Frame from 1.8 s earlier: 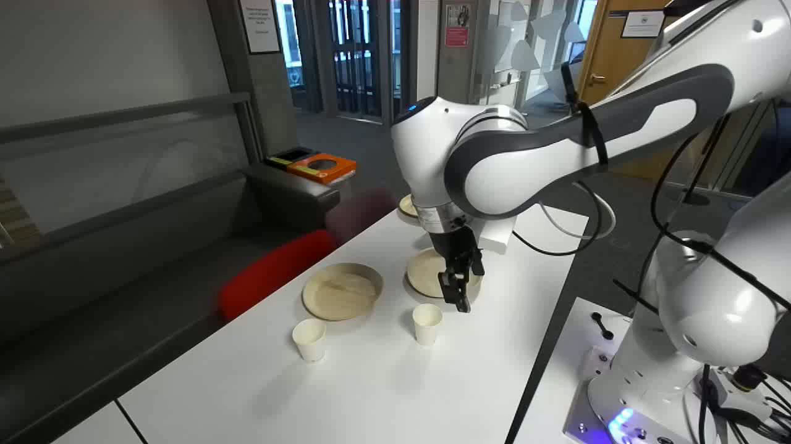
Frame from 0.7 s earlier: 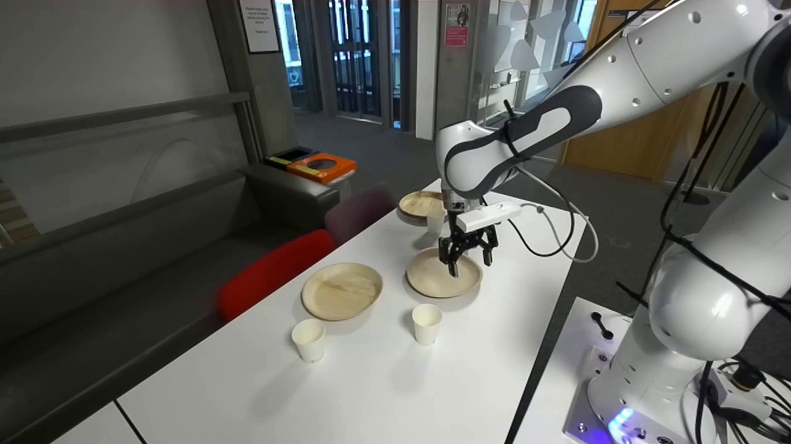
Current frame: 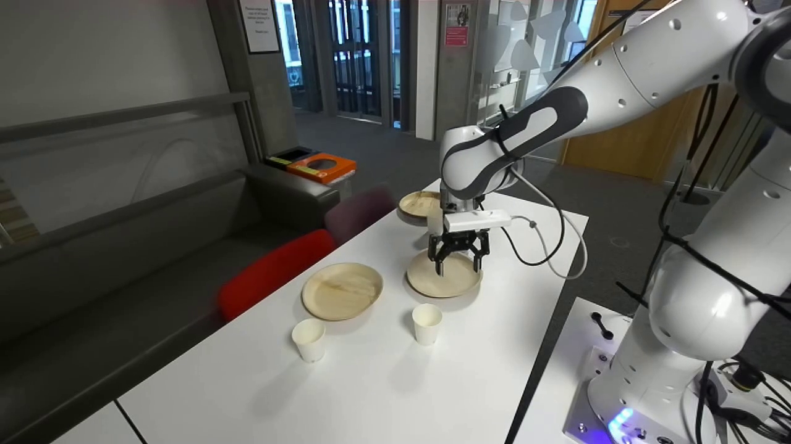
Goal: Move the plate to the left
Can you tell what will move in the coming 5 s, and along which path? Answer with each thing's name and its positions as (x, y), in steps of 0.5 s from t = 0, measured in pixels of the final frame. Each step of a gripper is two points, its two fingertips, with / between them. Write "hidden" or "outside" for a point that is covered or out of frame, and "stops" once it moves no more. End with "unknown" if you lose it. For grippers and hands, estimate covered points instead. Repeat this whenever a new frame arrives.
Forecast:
round beige plate: (444, 273) (444, 273) (444, 273) (444, 273) (444, 273) (444, 273) (444, 273) (434, 271) (420, 265) (409, 255) (437, 277)
gripper: (475, 271)/(442, 276) (455, 274)/(425, 267) (464, 277)/(440, 263) (472, 276)/(451, 259) (486, 282)/(464, 267) (491, 286)/(468, 273) (484, 286)/(474, 281) (472, 275)/(470, 274) (456, 262)/(455, 261) (449, 236)/(447, 235) (473, 246)/(471, 245)

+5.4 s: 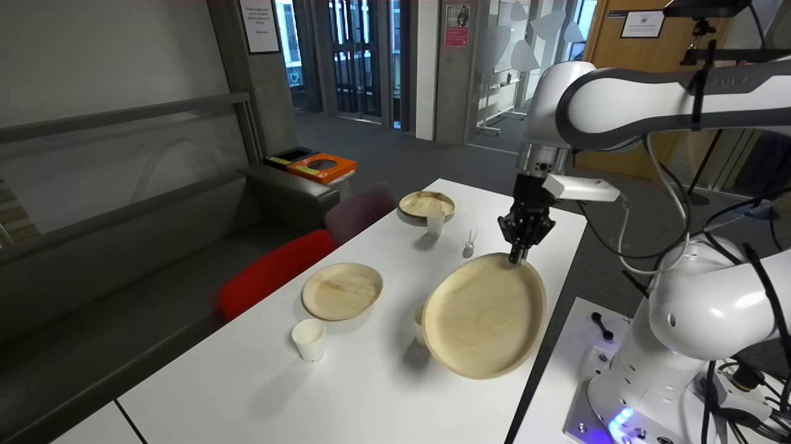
round beige plate: (483, 316) (510, 354) (496, 374) (472, 391) (448, 408) (440, 421) (440, 423) (439, 423) (436, 423) (427, 424) (418, 424)
gripper: (516, 265)/(515, 265) (524, 288)/(522, 289) (500, 309)/(499, 311) (475, 333)/(474, 334) (449, 353)/(448, 355) (442, 368)/(441, 370) (440, 368)/(439, 370) (440, 367)/(439, 369) (440, 368)/(438, 370) (437, 373)/(436, 375) (440, 375)/(432, 390)

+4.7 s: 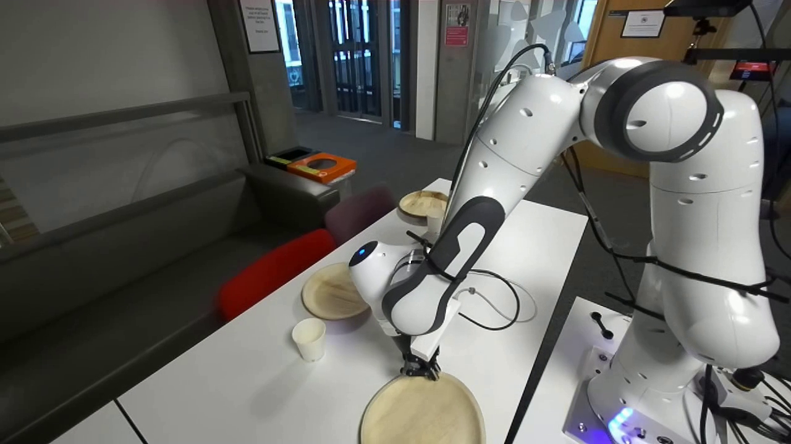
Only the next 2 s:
gripper: (436, 375)/(435, 377) (441, 373)/(429, 394) (442, 361)/(421, 394) (446, 315)/(421, 341) (473, 256)/(445, 268)

